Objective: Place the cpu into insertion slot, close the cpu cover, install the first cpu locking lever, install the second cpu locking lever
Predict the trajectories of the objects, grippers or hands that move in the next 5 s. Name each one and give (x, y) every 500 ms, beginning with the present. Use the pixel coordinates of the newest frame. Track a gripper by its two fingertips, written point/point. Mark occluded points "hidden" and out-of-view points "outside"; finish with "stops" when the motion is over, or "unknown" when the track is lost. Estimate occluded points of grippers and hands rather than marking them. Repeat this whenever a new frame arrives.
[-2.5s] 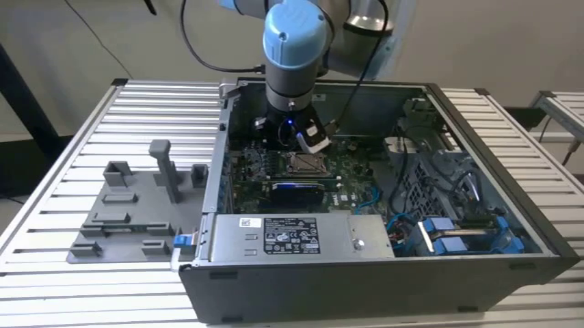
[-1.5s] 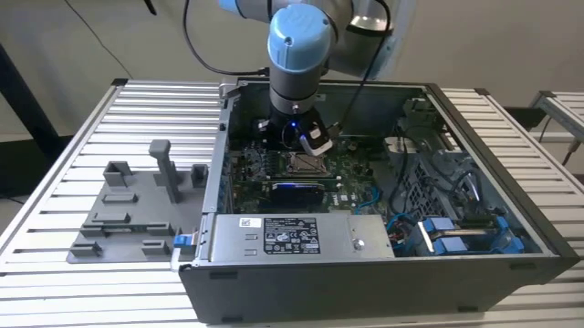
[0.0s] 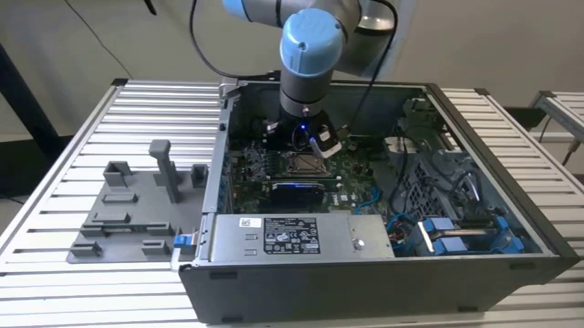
gripper: (295, 150)/(294, 150) (299, 151)/(298, 151) (303, 151)/(303, 151) (309, 151)/(308, 151) (309, 150)/(309, 150) (302, 148)/(301, 148) (293, 147)/(293, 147) (284, 147)/(284, 147) stops

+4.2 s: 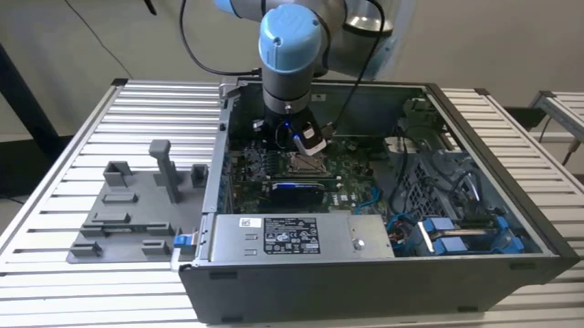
gripper: (283, 149)/(283, 149) (283, 149)/(283, 149) (286, 149)/(285, 149) (288, 149)/(287, 149) (290, 149)/(290, 149) (292, 149)/(292, 149) (294, 149)/(294, 149) (297, 149)/(297, 149) (299, 149)/(299, 149) stops

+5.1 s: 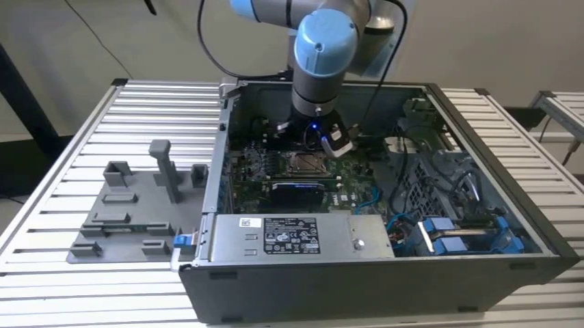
gripper: (304, 150)/(304, 150) (306, 150)/(306, 150) (308, 150)/(308, 150) (310, 151)/(309, 151) (311, 151)/(310, 151) (311, 151)/(311, 151) (311, 152)/(311, 152) (312, 152)/(312, 152) (312, 149)/(312, 149) (312, 145)/(312, 145) (311, 140)/(311, 140)

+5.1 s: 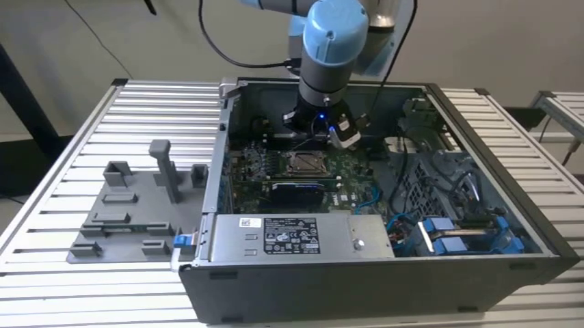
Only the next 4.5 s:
gripper: (310, 139)/(310, 139) (303, 138)/(302, 138) (294, 138)/(294, 138) (290, 140)/(289, 140) (287, 143)/(287, 143) (287, 145)/(287, 145) stops

